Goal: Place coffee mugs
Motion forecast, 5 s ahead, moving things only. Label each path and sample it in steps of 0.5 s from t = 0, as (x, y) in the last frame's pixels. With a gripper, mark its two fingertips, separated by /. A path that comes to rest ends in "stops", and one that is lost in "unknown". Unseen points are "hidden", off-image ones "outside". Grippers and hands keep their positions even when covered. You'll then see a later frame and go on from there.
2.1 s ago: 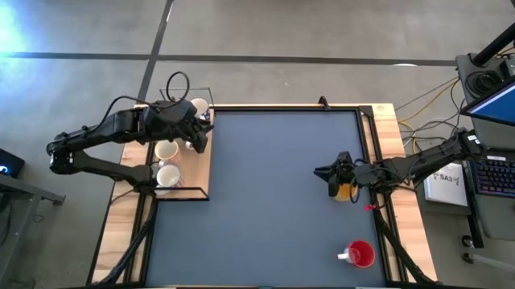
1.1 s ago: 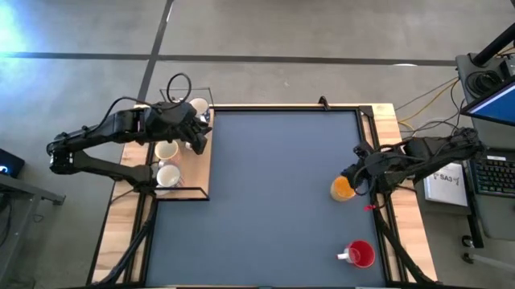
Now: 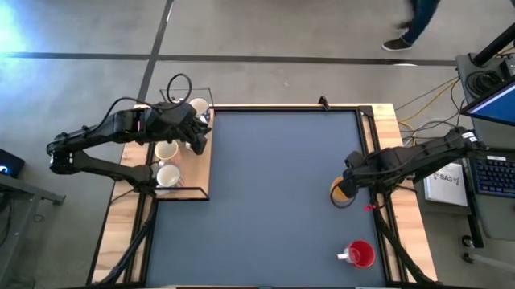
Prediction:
orange-lined mug: (344, 189) (344, 189) (317, 184) (290, 179) (263, 174) (250, 169) (248, 162) (247, 159) stops
robot's left gripper: (208, 125)/(210, 128) (208, 125)/(210, 128) (207, 125)/(209, 128) (202, 126)/(205, 128) (192, 126)/(194, 129) stops
robot's right gripper: (348, 181)/(353, 177) (347, 185)/(350, 183) (333, 185)/(333, 185) (310, 181)/(310, 181) (275, 168)/(275, 168) (259, 163)/(259, 163) (257, 154)/(257, 154) (255, 154)/(258, 152) (263, 158)/(267, 155) (303, 202)/(306, 198) (329, 241)/(330, 237)

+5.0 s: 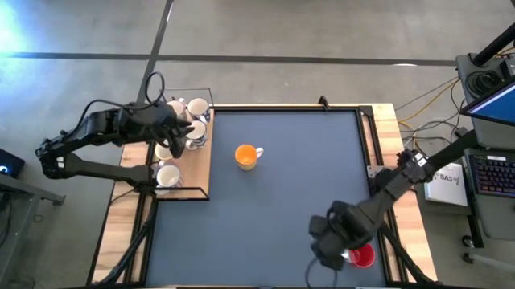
robot's left gripper: (191, 124)/(193, 127) (194, 116)/(196, 119) (194, 115)/(196, 118) (196, 116)/(198, 119) (201, 117)/(203, 120) stops
robot's right gripper: (329, 241)/(330, 237) (344, 245)/(345, 241) (362, 246)/(362, 240) (366, 241)/(366, 237) (364, 244)/(365, 240) (364, 252)/(364, 249) (363, 252)/(363, 248) (363, 254)/(363, 250) (359, 249)/(359, 245) (359, 249)/(359, 246) (357, 245)/(357, 244)

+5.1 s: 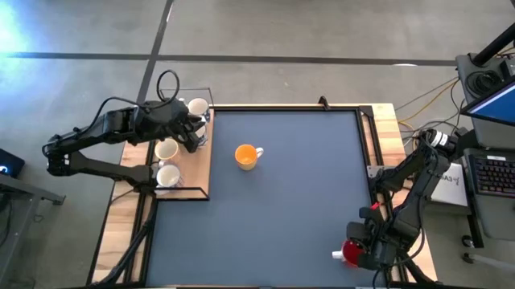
red mug with white handle: (353, 254) (315, 229) (280, 205) (260, 189) (252, 186) (246, 183) stops
robot's left gripper: (201, 119)/(204, 122) (200, 119)/(203, 122) (190, 121)/(193, 124) (187, 121)/(189, 124) (185, 121)/(187, 125) (185, 121)/(187, 125) (187, 122)/(189, 125) (195, 125)/(197, 127) (217, 141)/(220, 143) (233, 160)/(234, 164) (241, 162)/(242, 166)
robot's right gripper: (355, 244)/(355, 244) (329, 231)/(329, 231) (290, 195)/(290, 195) (270, 178)/(270, 177) (258, 173)/(258, 173) (255, 173)/(256, 172) (259, 174)/(261, 171) (287, 166)/(289, 163) (307, 167)/(308, 165) (318, 172)/(319, 170) (325, 175)/(326, 174)

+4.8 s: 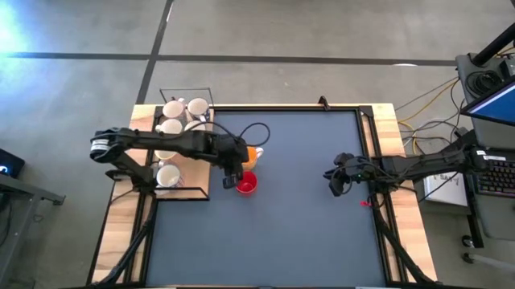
orange-lined mug: (247, 157) (247, 157) (247, 157) hidden hidden hidden hidden (196, 153) (192, 157) stops
robot's left gripper: (240, 164)/(241, 168) (242, 165)/(243, 168) (244, 162)/(245, 166) (245, 162)/(246, 166) (246, 162)/(246, 163) (243, 161)/(243, 161) (218, 155)/(218, 155) (200, 164)/(200, 164) (192, 167)/(192, 167) stops

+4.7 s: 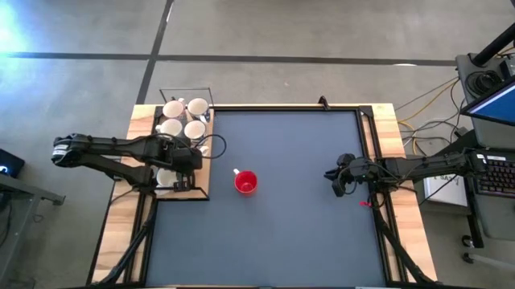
red mug with white handle: (245, 182) (245, 182) (245, 182) (245, 182) (245, 182) (245, 182) (245, 182) (245, 182) (234, 178) (221, 176) (211, 175)
robot's left gripper: (193, 167)/(193, 168) (193, 163)/(194, 167) (205, 161)/(205, 165) (231, 165)/(233, 168) (237, 169)/(243, 174) (237, 173)/(243, 178) (239, 173)/(240, 175) (239, 173)/(239, 173) (230, 169)/(230, 169) (208, 165)/(208, 165) (204, 167)/(204, 167)

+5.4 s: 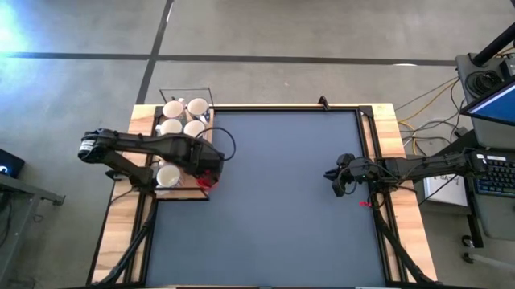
red mug with white handle: (207, 177) (200, 180) (192, 181) stops
robot's left gripper: (198, 169)/(198, 169) (191, 174)/(191, 174) (184, 177)/(185, 178) (184, 177)/(186, 178) (182, 176)/(185, 178) (181, 170)/(184, 172) (185, 146)/(187, 149) (175, 128)/(176, 132) (175, 142)/(175, 146) (167, 148)/(166, 153) (168, 152)/(167, 157)

